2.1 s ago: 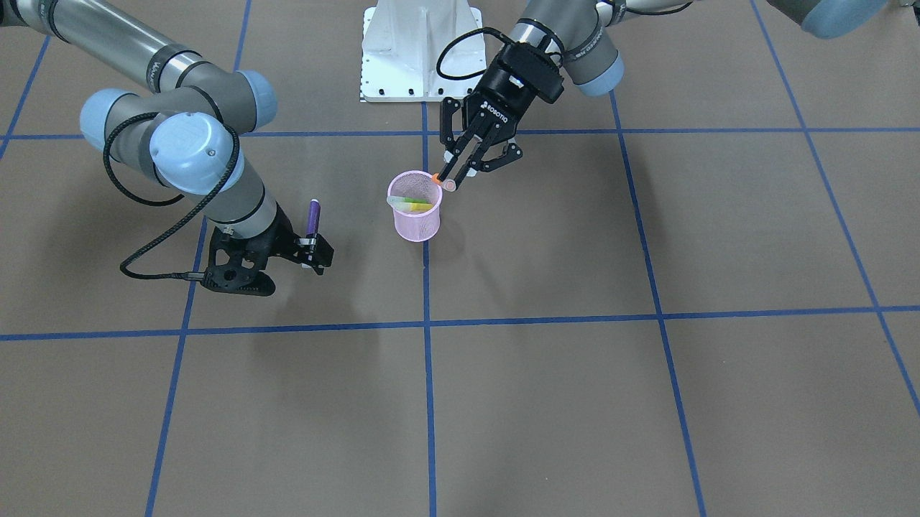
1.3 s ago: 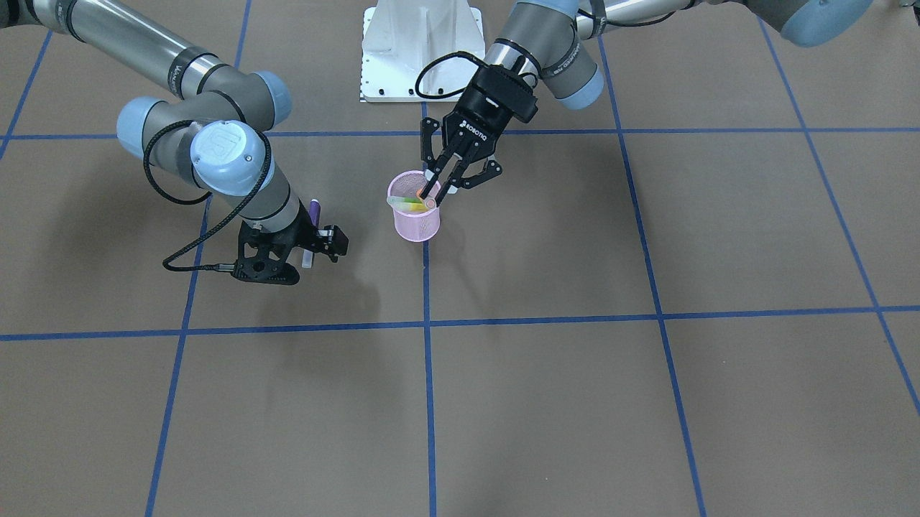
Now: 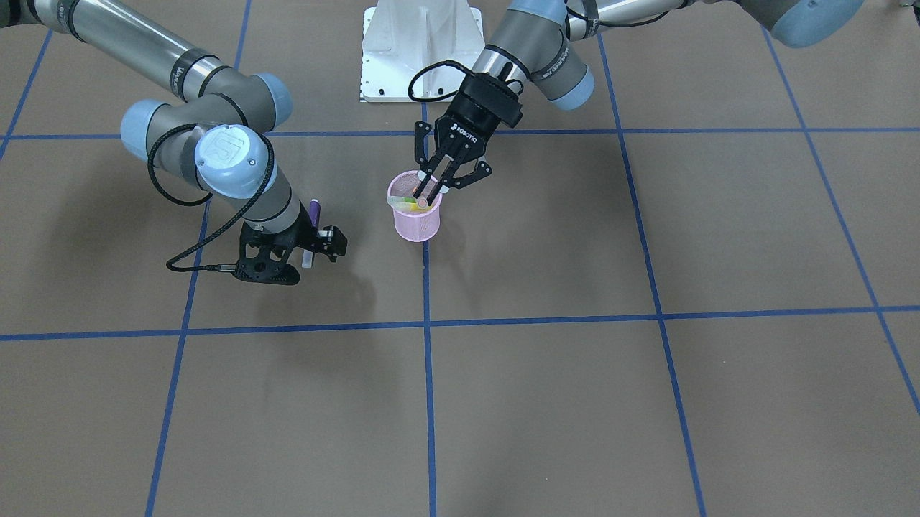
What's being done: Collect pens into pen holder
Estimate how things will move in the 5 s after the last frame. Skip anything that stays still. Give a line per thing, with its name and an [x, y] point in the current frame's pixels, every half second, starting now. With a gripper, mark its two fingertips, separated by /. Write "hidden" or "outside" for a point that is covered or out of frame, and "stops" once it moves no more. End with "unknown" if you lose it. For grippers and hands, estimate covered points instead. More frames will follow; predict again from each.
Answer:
robot's left gripper: [424, 204]/[416, 199] [427, 205]/[408, 193] [443, 204]/[395, 172] [443, 199]/[394, 165] [457, 186]/[408, 149] [485, 192]/[436, 156] [487, 193]/[438, 157] [489, 193]/[439, 158] [491, 194]/[441, 159] [511, 207]/[461, 173] [638, 245]/[582, 215]
robot's right gripper: [334, 260]/[285, 256] [333, 260]/[283, 256] [332, 259]/[285, 255] [326, 259]/[292, 257] [324, 260]/[294, 258] [325, 259]/[296, 258] [324, 259]/[297, 258] [321, 259]/[299, 258] [314, 260]/[305, 260] stops

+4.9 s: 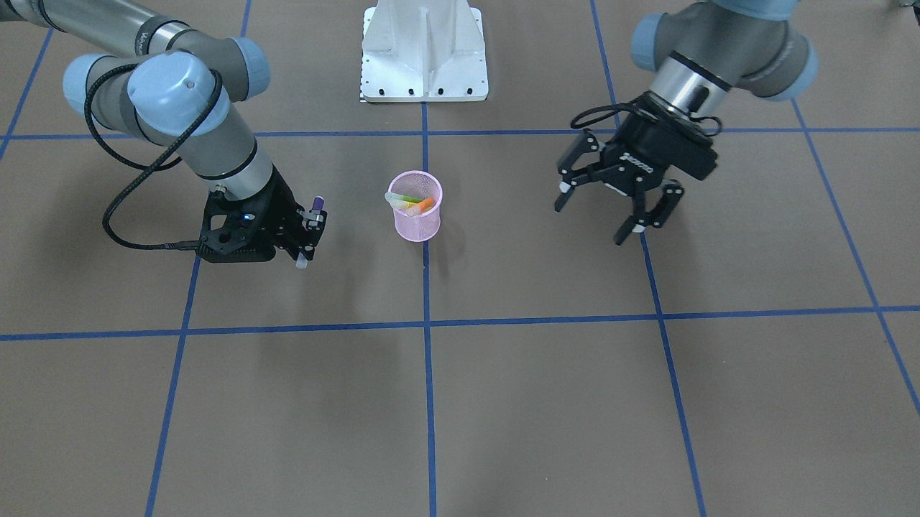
purple pen: [310, 231] [339, 229] [367, 220] [394, 200] [422, 179] [426, 180] [425, 186] [424, 192] [424, 198] stops
robot's left gripper: [607, 241]/[553, 210] [746, 260]/[687, 234] [825, 270]/[763, 247] [847, 274]/[784, 254] [854, 276]/[791, 258] [856, 277]/[793, 260] [857, 279]/[795, 263] [857, 280]/[796, 264] [856, 281]/[795, 265] [863, 282]/[801, 265] [913, 276]/[848, 258]
robot's right gripper: [311, 258]/[301, 258] [328, 248]/[317, 251] [377, 232]/[365, 237] [425, 195]/[414, 201] [438, 177]/[429, 183] [438, 180]/[429, 186] [438, 186]/[429, 192] [436, 195]/[428, 201] [449, 183]/[424, 199] [452, 162]/[402, 196] [341, 204]/[277, 234]

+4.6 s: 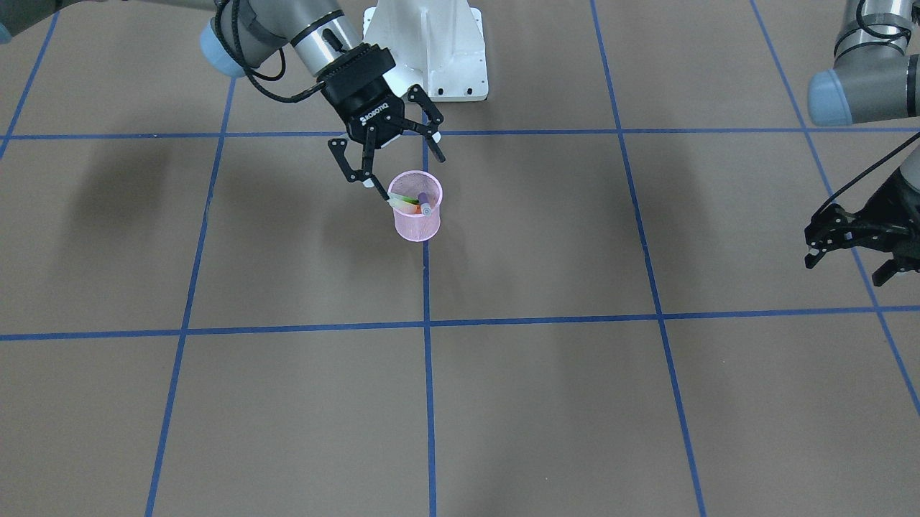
robot's left gripper: [871, 282]/[808, 265] outside/[854, 256] outside/[870, 239] outside/[918, 216] outside outside outside outside outside outside outside
robot's right gripper: [441, 166]/[389, 201] [288, 215]/[220, 243] [62, 237]/outside outside outside outside outside outside outside outside outside

